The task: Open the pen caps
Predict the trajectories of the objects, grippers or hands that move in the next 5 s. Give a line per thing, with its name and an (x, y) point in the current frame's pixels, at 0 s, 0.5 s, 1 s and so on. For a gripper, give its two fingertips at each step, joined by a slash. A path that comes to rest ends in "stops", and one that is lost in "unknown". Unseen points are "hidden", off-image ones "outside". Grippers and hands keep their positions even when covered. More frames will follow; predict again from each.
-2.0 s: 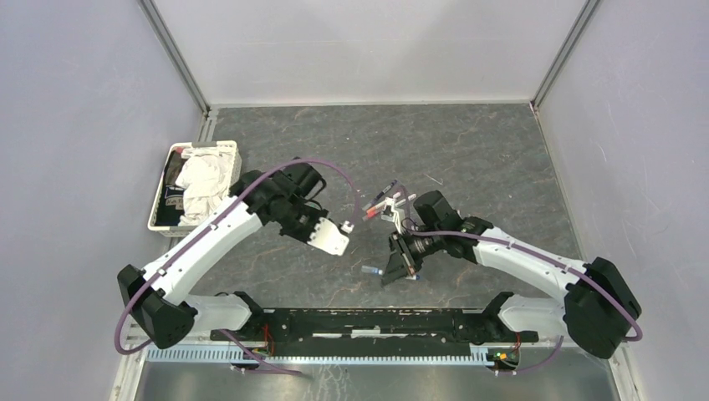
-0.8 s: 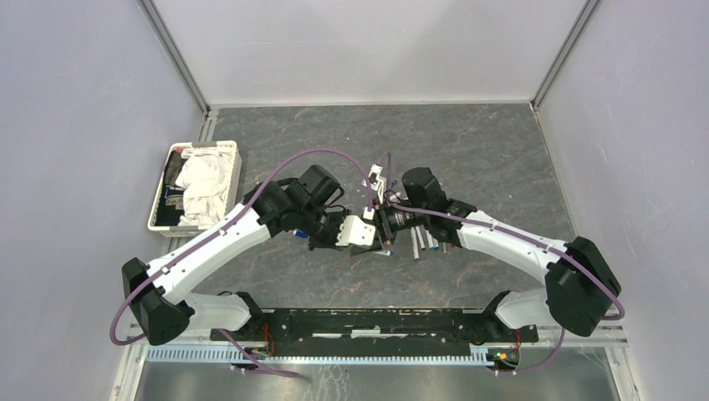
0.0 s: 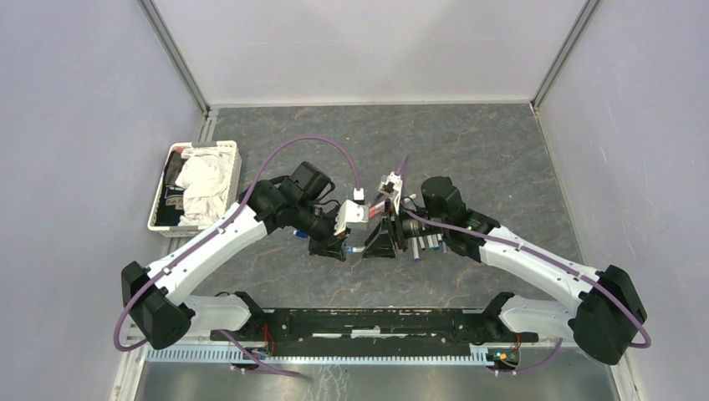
white pen with blue tip: (373, 250) (371, 251) (371, 250) (368, 248) (366, 247) (374, 250) (397, 267) (415, 250) (421, 238) stops
light blue pen cap: (350, 250) (348, 251) (348, 250) (346, 249) hidden hidden hidden hidden hidden hidden (315, 216)
robot's left gripper: (346, 255)/(346, 258) (343, 258)/(343, 260) (349, 249)/(348, 261) (347, 255)/(347, 256) (346, 255)/(346, 257) (340, 242)/(340, 243) (289, 231)/(289, 232) (307, 222)/(307, 223) (320, 211)/(320, 213) (317, 208)/(322, 220) (309, 162)/(326, 185)
robot's right gripper: (362, 254)/(365, 244) (356, 254)/(356, 254) (355, 253)/(355, 252) (351, 252)/(353, 248) (347, 253)/(347, 253) (346, 242)/(347, 241) (385, 275)/(386, 274) (398, 244)/(399, 243) (424, 230)/(425, 229) (422, 224)/(424, 223) (420, 225)/(422, 225)

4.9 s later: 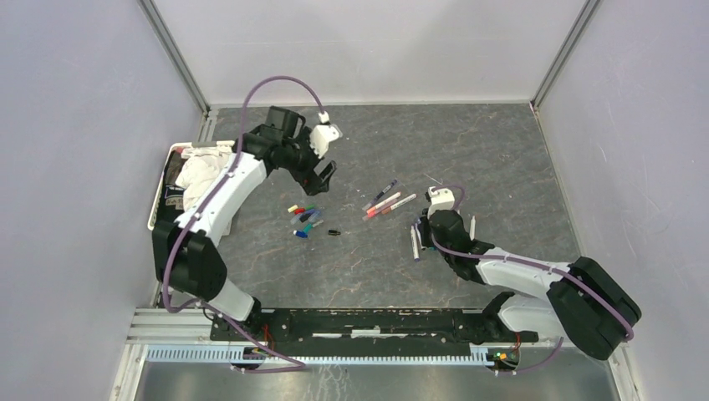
white pen with orange tip: (400, 204) (400, 204) (400, 204) hidden (400, 204) (400, 204) (400, 204) (398, 207) (393, 216) (394, 226) (386, 229)
orange pen cap: (387, 210) (387, 210) (387, 210) hidden (387, 210) (387, 210) (387, 210) (384, 213) (378, 219) (378, 225) (370, 226)
robot's left gripper: (312, 167)/(328, 189) (282, 149)/(306, 173) stops
robot's right gripper: (421, 225)/(422, 225) (416, 229)/(422, 228) (409, 217)/(423, 213) (380, 207)/(401, 191) (392, 213)/(410, 196) (393, 218)/(408, 204) (391, 201)/(409, 185) (392, 212)/(407, 198) (387, 225)/(398, 212) (390, 227)/(396, 219) (387, 226)/(388, 224)

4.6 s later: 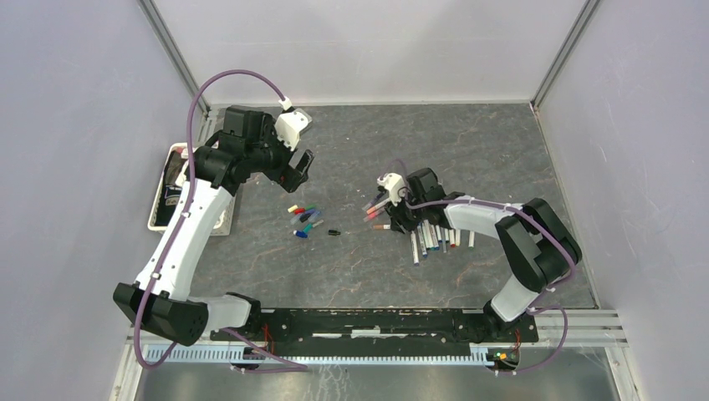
white pen with orange tip: (394, 228) (383, 229) (371, 230) (362, 236) (358, 242) (355, 242) (358, 242) (367, 235) (389, 233) (413, 239) (418, 244)
orange pen cap: (379, 227) (366, 225) (354, 223) (344, 227) hidden hidden hidden hidden hidden hidden (318, 225)
clear pen cap: (295, 219) hidden hidden hidden hidden hidden hidden (295, 219) hidden hidden (319, 240)
robot's left gripper: (283, 155)/(307, 177) (283, 155)/(307, 177) (293, 166)/(313, 191) (324, 215)/(324, 246) (338, 224)/(334, 250) (340, 238)/(340, 240) (343, 237)/(342, 240) (346, 235)/(346, 237) (311, 204)/(311, 206) (314, 222)/(315, 224) (314, 207)/(321, 223)
robot's right gripper: (391, 228)/(396, 222) (386, 225)/(387, 223) (372, 212)/(373, 210) (358, 235)/(359, 233) (355, 242)/(355, 241) (352, 239)/(352, 238) (345, 244)/(345, 238) (350, 239)/(350, 238) (380, 244)/(380, 244) (414, 239)/(415, 239) (412, 230)/(415, 229)

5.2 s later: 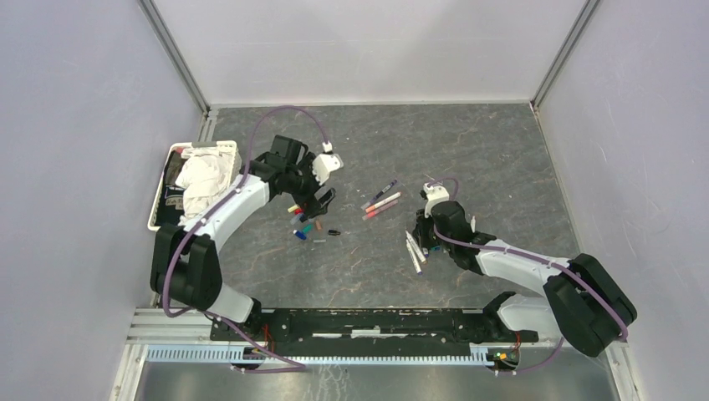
pink pen: (381, 209) (381, 209) (381, 209) (381, 210) (380, 210) (380, 214) (381, 220) (365, 230) (354, 239) stops
translucent pink pen cap: (369, 216) (369, 216) (369, 216) (369, 216) (367, 215) (366, 214) (369, 213) (350, 223) (337, 232) (338, 235) hidden
clear pen cap: (319, 240) (319, 258) (318, 271) (318, 283) (317, 290) stops
robot's left gripper: (313, 187)/(326, 211) (300, 159)/(317, 183) (303, 213)/(314, 237) (305, 209)/(316, 232) (304, 209)/(316, 232) (305, 208)/(316, 232) (308, 206)/(318, 229) (312, 209)/(319, 235) (328, 219)/(327, 244) (341, 231)/(339, 247) (340, 239)/(340, 241)
robot's right gripper: (413, 232)/(418, 230) (413, 228)/(420, 225) (386, 213)/(401, 203) (376, 219)/(387, 207) (371, 216)/(381, 203) (374, 217)/(380, 210) (383, 220)/(383, 220) (365, 229)/(365, 229) (353, 239)/(353, 239) (351, 239)/(351, 239) (348, 240)/(349, 233)

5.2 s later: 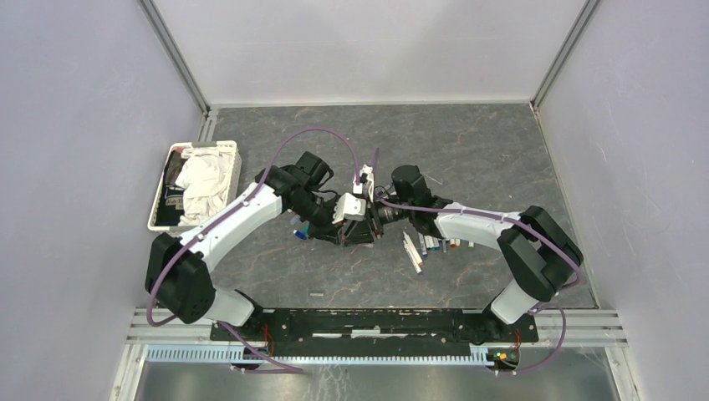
pink pen: (354, 240) (356, 244) (358, 244) (358, 242) (360, 239) (371, 233) (396, 227) (431, 225) (462, 232) stops
translucent pink pen cap: hidden (338, 238) (339, 239) hidden hidden hidden hidden hidden (308, 238) stops
robot's left gripper: (341, 241)/(340, 242) (341, 236)/(338, 251) (338, 235)/(336, 246) (340, 240)/(340, 243) (341, 239)/(340, 242) (339, 224)/(338, 227) (291, 219)/(291, 222) (310, 227)/(310, 230) (310, 217)/(315, 231) (298, 163)/(315, 188) (263, 142)/(290, 161)
robot's right gripper: (343, 244)/(343, 238) (344, 242)/(344, 242) (346, 243)/(346, 243) (344, 245)/(344, 239) (342, 242)/(342, 242) (344, 225)/(344, 225) (374, 242)/(374, 241) (422, 216)/(423, 216) (459, 221)/(460, 221) (466, 221)/(469, 221) (451, 212)/(463, 212)

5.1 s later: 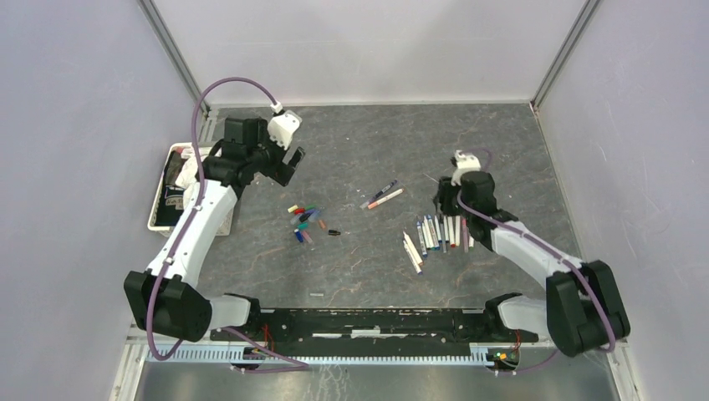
white pen with peach cap: (385, 199) (385, 199) (385, 199) (374, 211) (368, 218) (364, 222) (360, 232) (355, 240) stops
robot's left gripper: (269, 149)/(294, 168) (285, 176)/(306, 197) (287, 180)/(306, 202) (289, 184)/(306, 206) (291, 189)/(307, 211) (294, 192)/(308, 215) (300, 202)/(308, 229) (320, 214)/(320, 245) (334, 226)/(332, 246) (332, 242)/(332, 244) (332, 243)/(331, 246)
robot's right gripper: (434, 199)/(447, 198) (393, 190)/(406, 180) (388, 198)/(399, 187) (380, 215)/(387, 205) (368, 229)/(373, 219) (368, 224)/(368, 223) (365, 227)/(365, 227) (361, 243)/(361, 243) (357, 244)/(357, 244) (348, 245)/(349, 241) (342, 248)/(342, 248)

